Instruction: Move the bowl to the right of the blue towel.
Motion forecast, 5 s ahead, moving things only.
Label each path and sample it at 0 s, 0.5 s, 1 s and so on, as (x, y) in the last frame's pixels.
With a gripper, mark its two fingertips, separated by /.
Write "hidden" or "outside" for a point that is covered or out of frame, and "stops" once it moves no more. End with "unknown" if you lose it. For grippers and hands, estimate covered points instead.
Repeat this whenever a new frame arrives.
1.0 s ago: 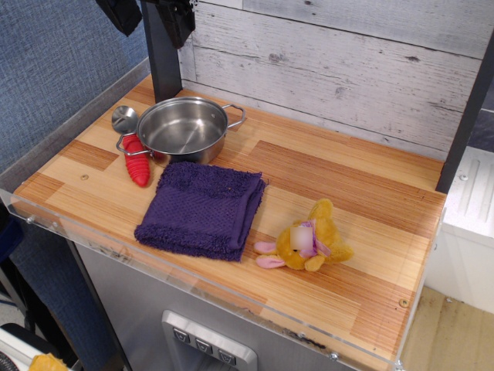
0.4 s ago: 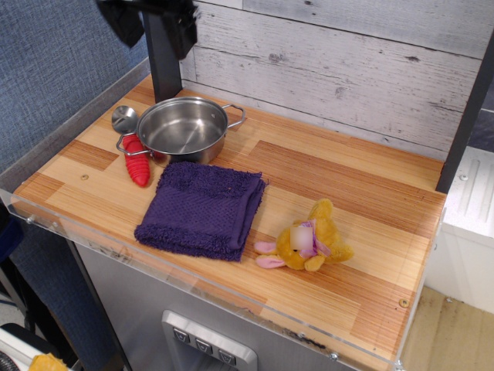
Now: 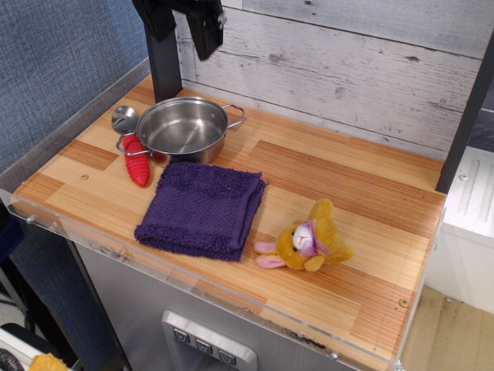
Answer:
steel pot with two handles: (182, 131) (182, 131) (182, 131) (181, 132) (176, 130) (181, 127) (210, 107) (255, 103) (292, 134) (308, 155) (325, 175)
yellow plush bunny: (308, 241) (308, 241) (308, 241) (308, 241) (308, 241) (308, 241) (308, 241) (308, 241) (308, 241) (308, 233) (308, 226)
black robot gripper: (161, 41)/(204, 60) (178, 91)/(213, 118) (181, 134)/(215, 162) (190, 150)/(218, 171) (195, 148)/(205, 158) (201, 137)/(211, 147) (230, 113)/(240, 123) (275, 114)/(286, 125) (311, 150)/(321, 162) (327, 175)/(337, 187) (343, 199)/(353, 211)

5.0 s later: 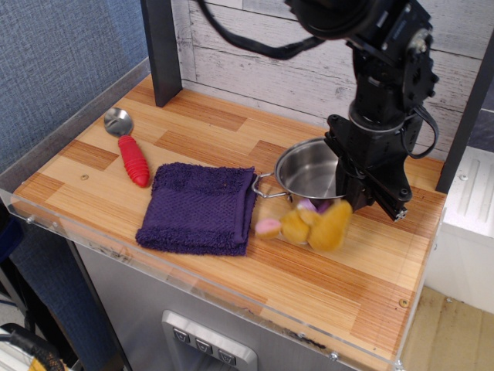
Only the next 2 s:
yellow plush bunny: (308, 226) (302, 256) (303, 252) stops
black robot gripper: (343, 199)/(353, 211) (342, 203)/(353, 217) (330, 203)/(357, 233) (329, 147)/(365, 184) (324, 68)/(366, 107)

